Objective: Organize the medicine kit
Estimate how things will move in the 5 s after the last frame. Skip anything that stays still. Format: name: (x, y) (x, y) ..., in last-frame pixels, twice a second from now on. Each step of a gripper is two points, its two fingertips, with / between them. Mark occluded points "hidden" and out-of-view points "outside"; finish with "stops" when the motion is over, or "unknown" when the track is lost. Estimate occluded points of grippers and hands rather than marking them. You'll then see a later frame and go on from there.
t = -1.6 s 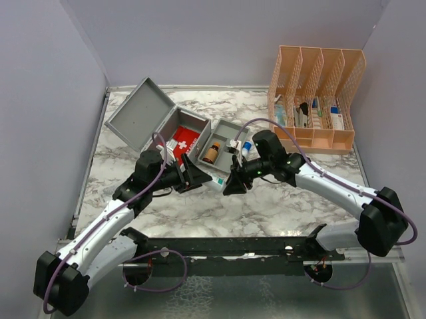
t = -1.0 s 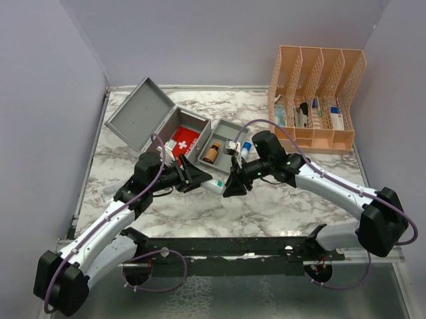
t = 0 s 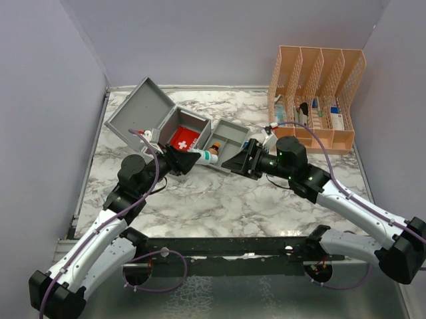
white bottle with green label: (203, 156) (202, 153) (202, 151) (201, 150) (216, 154) (229, 150) (229, 153) (226, 163) (223, 173) (224, 175) (225, 178)
brown medicine bottle: (212, 153) (212, 153) (212, 153) hidden (212, 153) (212, 153) (211, 155) (210, 159) (209, 163) (209, 167) (209, 171)
grey divided tray: (224, 146) (224, 146) (224, 146) (224, 146) (224, 146) (224, 146) (223, 149) (223, 154) (222, 160) (224, 162) (225, 165)
robot's left gripper: (192, 152)/(199, 153) (190, 142)/(198, 146) (192, 145)/(199, 149) (192, 145)/(199, 150) (181, 151)/(197, 155) (165, 167)/(183, 170) (163, 169)/(182, 172) stops
robot's right gripper: (222, 165)/(231, 170) (208, 150)/(210, 166) (207, 141)/(207, 158) (205, 146)/(206, 156) (216, 148)/(218, 158) (240, 147)/(248, 152) (229, 142)/(239, 144) (225, 154)/(234, 155) (219, 168)/(228, 169) (221, 170)/(235, 173) (250, 154)/(262, 158)

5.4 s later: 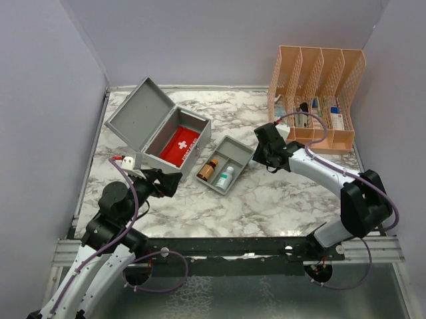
small blue and white tube: (256, 160) hidden hidden (258, 155) (253, 142) (239, 133) (234, 145) (234, 152) stops
robot's left gripper: (162, 169)/(180, 172) (162, 169)/(180, 172) (162, 169)/(180, 172) (162, 169)/(181, 172) (162, 169)/(181, 172) (164, 170)/(183, 172) (168, 171)/(186, 174) (175, 170)/(192, 175) (192, 166)/(204, 170) (216, 164)/(226, 168) (221, 169)/(225, 171)
robot's right gripper: (257, 157)/(265, 160) (254, 156)/(261, 158) (252, 159)/(260, 161) (255, 161)/(260, 163) (248, 149)/(251, 148) (240, 138)/(243, 135) (235, 150)/(238, 145) (235, 149)/(242, 141) (243, 155)/(251, 154) (258, 172)/(264, 174) (262, 178)/(267, 180)

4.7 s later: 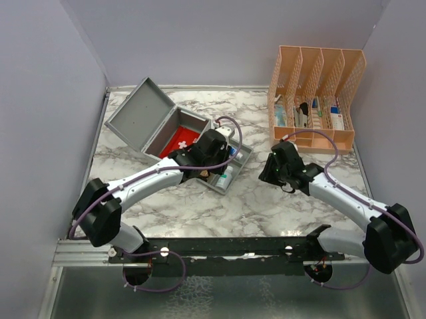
white bottle with green label: (225, 178) (226, 178) (226, 178) (226, 178) (227, 177) (230, 170) (233, 159) (217, 148) (180, 136) (174, 145) (175, 147)
small blue and white tube: (234, 152) (234, 152) (234, 152) (234, 152) (235, 151) (243, 143) (250, 129) (231, 119) (189, 106) (185, 117) (186, 121)
brown medicine bottle: (207, 170) (207, 171) (207, 172) (207, 172) (207, 171) (210, 164) (212, 152) (197, 142) (161, 132) (157, 139) (158, 140)
grey divided tray: (224, 165) (224, 165) (224, 165) (224, 165) (225, 163) (230, 156) (234, 142) (217, 130) (178, 120) (176, 131) (177, 133)
robot's left gripper: (220, 164)/(226, 166) (220, 171)/(224, 173) (218, 170)/(221, 172) (217, 171)/(220, 173) (220, 172)/(220, 172) (223, 171)/(223, 171) (231, 150)/(232, 150) (213, 138)/(213, 138) (175, 127)/(175, 127) (171, 134)/(172, 134) (172, 139)/(172, 139)
robot's right gripper: (260, 177)/(266, 179) (262, 180)/(268, 182) (264, 183)/(269, 185) (263, 185)/(268, 187) (263, 185)/(268, 187) (263, 185)/(268, 187) (264, 181)/(270, 183) stops

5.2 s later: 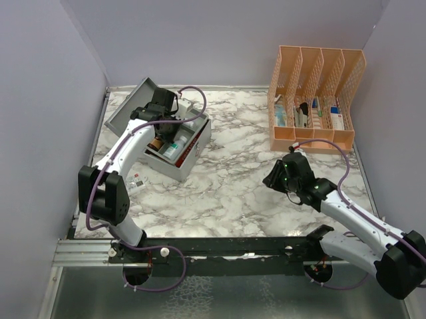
robot's left gripper: (171, 139)/(172, 140) (174, 135)/(174, 135) (172, 139)/(172, 139) (173, 141)/(173, 141) (174, 143)/(174, 143) (175, 145)/(176, 145) (169, 134)/(180, 138) (141, 108)/(162, 110) (101, 117)/(119, 111) (97, 116)/(117, 107) (106, 115)/(126, 106)

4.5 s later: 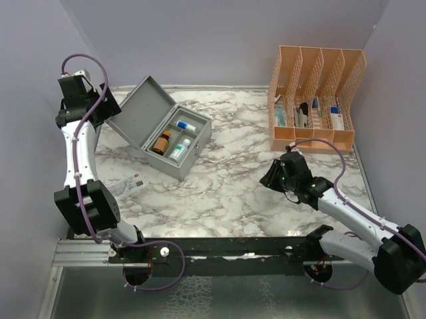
grey metal case with lid: (161, 128) (161, 128) (162, 128) (163, 129) (164, 129) (169, 127) (175, 127) (181, 132) (184, 138) stops
robot's left gripper: (97, 117)/(118, 107) (106, 115)/(126, 106) (107, 116)/(127, 107) (111, 117)/(130, 109) (111, 131)/(130, 120) (118, 123)/(136, 116) (129, 118)/(147, 117) (149, 116)/(167, 123) (147, 117)/(169, 121) (146, 122)/(165, 120) (160, 129)/(170, 126)
robot's right gripper: (261, 180)/(266, 182) (262, 180)/(267, 182) (262, 181)/(267, 182) (261, 181)/(267, 183) (261, 181)/(266, 183) (261, 180)/(266, 182) (260, 181)/(266, 183) (260, 180)/(265, 181) (243, 171)/(251, 172) (213, 136)/(221, 139) (206, 129)/(213, 132)

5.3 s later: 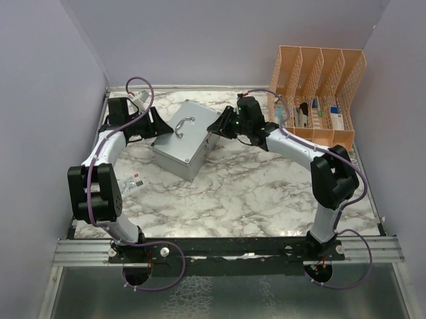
grey metal case with lid: (186, 140) (202, 150) (211, 159) stops
robot's left gripper: (165, 132)/(173, 130) (183, 141)/(189, 141) (188, 150)/(196, 151) stops
robot's right gripper: (209, 130)/(213, 132) (226, 142)/(228, 143) (235, 155)/(249, 156) (241, 173)/(251, 168) (232, 176)/(242, 170) (233, 172)/(243, 168) (232, 172)/(239, 168) (231, 176)/(240, 170) (231, 173)/(239, 169) (232, 171)/(239, 168) (240, 163)/(246, 162)

